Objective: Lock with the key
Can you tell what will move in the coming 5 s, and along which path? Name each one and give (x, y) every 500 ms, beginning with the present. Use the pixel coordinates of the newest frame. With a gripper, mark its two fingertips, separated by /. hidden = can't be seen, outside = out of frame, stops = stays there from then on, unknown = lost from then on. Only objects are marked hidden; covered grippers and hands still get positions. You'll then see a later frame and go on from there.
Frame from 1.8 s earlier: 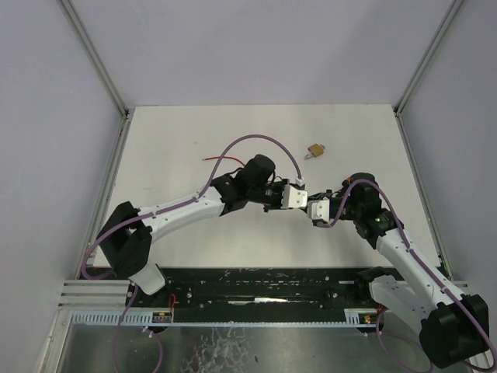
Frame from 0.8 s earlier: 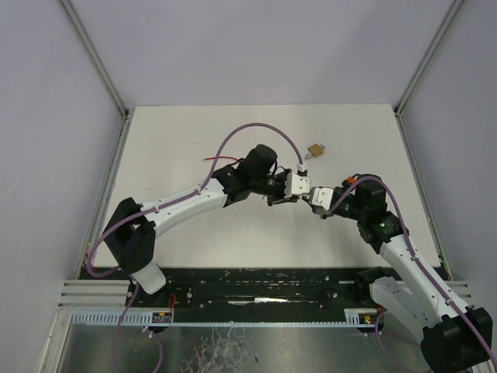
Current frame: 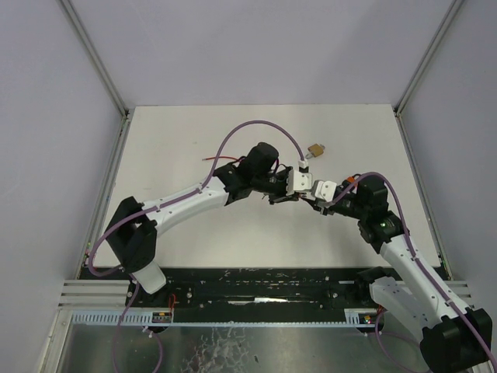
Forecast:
red padlock with looped cable: hidden hidden hidden hidden hidden (286, 194) (278, 193) (265, 196) (254, 198) (255, 200) (256, 202)
small silver key: hidden hidden hidden hidden hidden (304, 198) (299, 195) (296, 196) hidden (287, 201) (288, 201)
robot's left gripper: (300, 195)/(300, 200) (300, 196)/(300, 201) (300, 196)/(299, 200) (299, 197)/(299, 202) (300, 200)/(298, 205) (301, 198)/(299, 203) (298, 196)/(298, 200) (276, 201)/(278, 205) (271, 196)/(273, 200) (275, 202)/(277, 206) (278, 205)/(279, 209)
robot's right gripper: (301, 197)/(304, 189) (300, 196)/(302, 189) (300, 197)/(301, 192) (301, 199)/(302, 196) (303, 202)/(303, 199) (304, 198)/(304, 194) (302, 192)/(305, 185) (304, 205)/(307, 191) (284, 212)/(284, 198) (280, 205)/(281, 191) (282, 206)/(284, 194)

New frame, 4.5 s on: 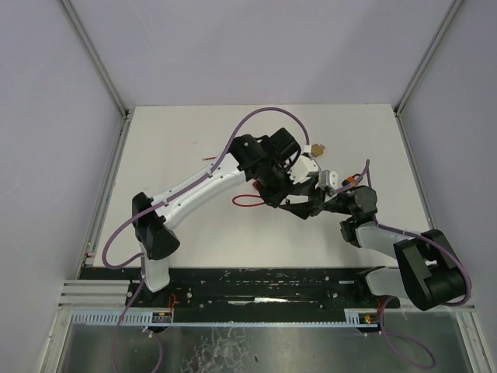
red padlock with looped cable: (256, 200) (256, 202) (258, 196) (261, 195) (267, 205) (238, 172) (197, 175) (189, 186) (184, 196) stops
small silver key: (287, 201) (288, 201) (289, 191) (290, 183) hidden (293, 185) (247, 180) (223, 189) (203, 197) stops
robot's left gripper: (275, 202)/(277, 206) (278, 206)/(279, 210) (280, 207)/(281, 211) (285, 189)/(287, 192) (291, 204)/(294, 205) (250, 152)/(253, 152) (192, 164)/(193, 160) (181, 185)/(182, 181) (173, 190)/(174, 172) (170, 169)/(174, 152) (232, 149)/(245, 147)
robot's right gripper: (280, 204)/(281, 191) (282, 206)/(284, 194) (284, 200)/(284, 200) (293, 176)/(293, 176) (318, 160)/(318, 160) (298, 188)/(298, 188) (247, 184)/(247, 184) (209, 180)/(209, 180) (205, 188)/(208, 185) (237, 183)/(240, 174) (314, 176)/(327, 158)

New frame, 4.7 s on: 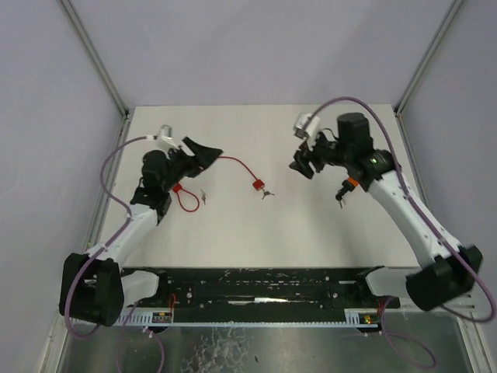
red padlock with long open cable: (239, 169) (239, 169) (239, 169) (239, 169) (239, 169) (239, 169) (242, 169) (247, 168) (262, 159) (279, 160) (282, 185)
silver keys on a ring: (267, 194) (267, 194) (267, 194) (267, 194) (267, 194) (267, 194) (269, 191) (274, 187) (291, 183) hidden hidden
robot's left gripper: (211, 157)/(222, 150) (233, 153)/(239, 145) (249, 146)/(270, 135) (226, 159)/(250, 149) (203, 147)/(226, 141) (200, 146)/(223, 141) (200, 145)/(222, 140) (200, 145)/(222, 140) (221, 146)/(239, 157) (231, 144)/(245, 161) (255, 134)/(265, 147)
robot's right gripper: (289, 166)/(298, 149) (318, 182)/(331, 166) (316, 185)/(328, 171) (295, 189)/(305, 176) (258, 178)/(269, 165) (251, 188)/(263, 176) (256, 187)/(264, 179) (260, 184)/(265, 179) (287, 172)/(292, 167) (308, 176)/(312, 167) (312, 190)/(312, 179)

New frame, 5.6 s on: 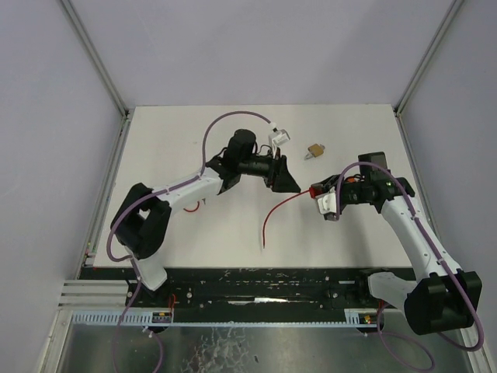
red padlock with long open cable: (287, 207) (289, 207) (286, 204) (282, 197) (282, 196) (282, 199) (283, 200) (283, 197) (285, 195) (287, 194) (289, 192)
robot's left gripper: (297, 183)/(301, 189) (305, 192)/(308, 196) (305, 199)/(305, 200) (290, 196)/(291, 197) (288, 196)/(289, 197) (291, 200)/(291, 201) (291, 200)/(291, 201) (291, 193)/(292, 201) (281, 183)/(285, 201) (288, 183)/(293, 199) (298, 179)/(301, 186)
robot's right gripper: (314, 197)/(311, 187) (315, 196)/(313, 187) (316, 196)/(313, 186) (314, 194)/(318, 169) (309, 196)/(310, 172) (303, 202)/(302, 181) (301, 199)/(300, 187) (301, 193)/(301, 189) (308, 186)/(308, 182) stops

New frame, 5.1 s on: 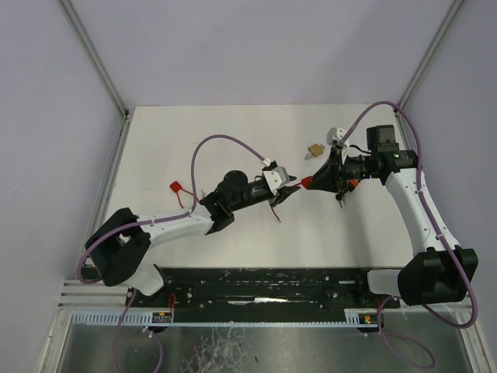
red padlock with long open cable: (290, 192) (291, 190) (295, 183) (294, 183) (295, 184) (295, 185) (294, 189) (281, 206) (281, 210) (283, 213) (283, 214)
silver keys on a ring: hidden hidden hidden hidden hidden hidden hidden (307, 202) (307, 209) (308, 213) (309, 214)
robot's left gripper: (298, 180)/(301, 187) (290, 179)/(295, 190) (271, 180)/(279, 189) (268, 184)/(276, 191) (290, 174)/(296, 185) (303, 172)/(306, 177) (308, 179)/(308, 180) (292, 201)/(293, 202) (293, 208)/(293, 209) (294, 211)/(294, 212) (295, 212)/(295, 213)
robot's right gripper: (309, 185)/(309, 182) (310, 183)/(310, 180) (316, 174)/(316, 171) (316, 174)/(316, 171) (316, 175)/(316, 172) (315, 176)/(316, 173) (314, 179)/(315, 173) (320, 216)/(320, 189) (316, 217)/(314, 204) (313, 219)/(312, 209) (309, 211)/(308, 204)

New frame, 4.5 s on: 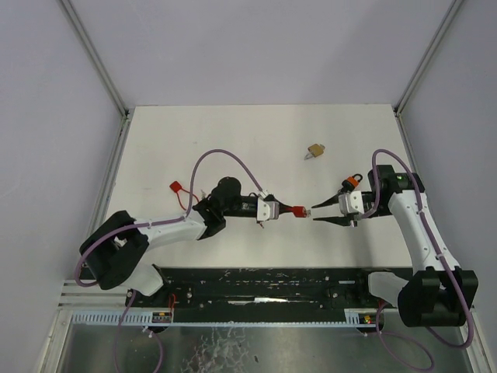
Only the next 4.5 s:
red padlock with long open cable: (283, 213) (283, 214) (283, 214) (283, 214) (282, 214) (276, 215) (275, 215) (275, 213) (270, 206) (274, 203)
silver keys on a ring: (308, 213) (309, 214) (309, 216) (309, 214) (309, 212) (306, 210) (305, 212) (304, 208) (301, 200) (304, 197)
robot's left gripper: (294, 211)/(294, 212) (295, 212)/(295, 213) (296, 212)/(295, 213) (296, 212)/(296, 213) (295, 211)/(295, 212) (291, 209)/(291, 210) (291, 209)/(291, 210) (291, 206)/(292, 207) (287, 194)/(287, 195) (290, 191)/(290, 192)
robot's right gripper: (313, 219)/(312, 208) (309, 211)/(308, 204) (311, 216)/(310, 206) (311, 215)/(310, 209) (309, 212)/(309, 211) (306, 207)/(306, 207) (305, 210)/(305, 210) (305, 207)/(305, 207) (302, 196)/(302, 196) (308, 200)/(310, 181)

